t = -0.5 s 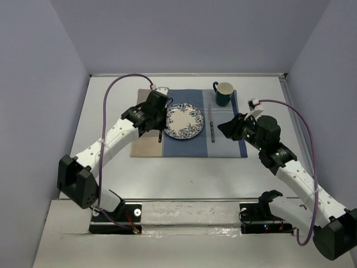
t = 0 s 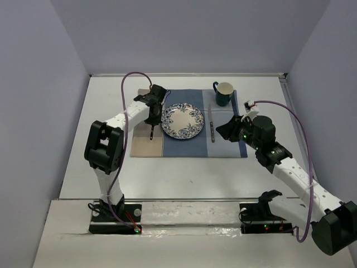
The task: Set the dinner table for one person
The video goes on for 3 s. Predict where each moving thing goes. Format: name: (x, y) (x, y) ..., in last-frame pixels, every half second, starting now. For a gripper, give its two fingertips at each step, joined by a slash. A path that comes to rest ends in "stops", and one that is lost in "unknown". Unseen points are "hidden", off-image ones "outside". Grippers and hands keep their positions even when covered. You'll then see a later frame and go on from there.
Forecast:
robot's left gripper: (154, 124)/(155, 124) (154, 125)/(155, 125) (155, 126)/(155, 126) (149, 126)/(159, 127) (141, 111)/(158, 111) (123, 116)/(143, 117) (120, 121)/(139, 123)
robot's right gripper: (216, 128)/(219, 128) (215, 127)/(219, 127) (215, 128)/(218, 128) (215, 129)/(218, 129) (215, 129)/(218, 128) (221, 123)/(234, 120) (235, 116)/(251, 115)

